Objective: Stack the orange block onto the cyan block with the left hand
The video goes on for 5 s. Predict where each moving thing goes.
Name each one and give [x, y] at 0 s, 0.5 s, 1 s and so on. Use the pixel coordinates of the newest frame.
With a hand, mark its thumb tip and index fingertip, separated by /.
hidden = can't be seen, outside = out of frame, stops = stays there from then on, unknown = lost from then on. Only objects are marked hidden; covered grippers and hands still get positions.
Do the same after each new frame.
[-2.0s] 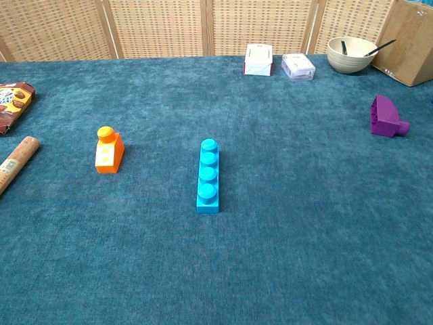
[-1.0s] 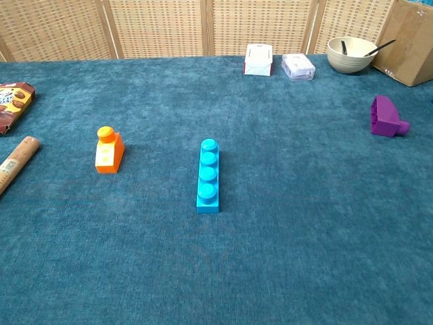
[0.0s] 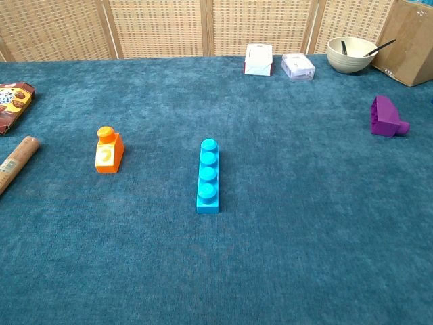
orange block: [110, 151] [110, 151] [110, 151] [110, 151] [110, 151] [110, 151] [110, 151] [112, 149] [115, 134] [135, 131] [170, 146]
five-fingered robot hand: outside [0, 98]/[50, 67] [15, 127]/[70, 97] [54, 133]/[106, 108] [76, 144]/[126, 122] [91, 150]/[139, 131] [97, 152]/[134, 138] [100, 152]/[125, 139] [103, 139]/[125, 125] [121, 136]/[144, 121] [157, 149]/[182, 135]

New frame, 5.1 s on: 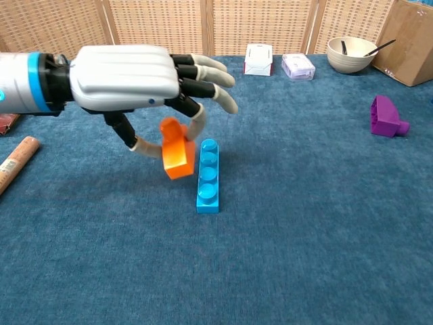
orange block: [178, 149] [197, 161] [204, 167] [206, 170] [206, 173] stops
five-fingered robot hand: [164, 152]/[189, 138] [185, 165]/[210, 152] [193, 170]/[218, 160] [195, 173]/[220, 163] [195, 175]/[220, 167] [195, 178]/[219, 170] [194, 179]/[217, 172] [193, 175]/[229, 163] [190, 169]/[248, 150] [182, 157]/[239, 111] [193, 158]/[240, 123]

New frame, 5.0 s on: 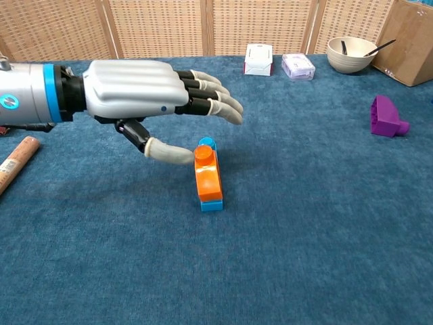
five-fingered robot hand: [193, 158]/[240, 123] [215, 173]/[258, 135] [225, 186]/[264, 145] [228, 195]/[266, 150] [230, 197]/[267, 150] [232, 201]/[267, 154] [234, 205]/[269, 158] [239, 200]/[275, 151] [233, 162]/[268, 114] [157, 103]/[192, 57] outside

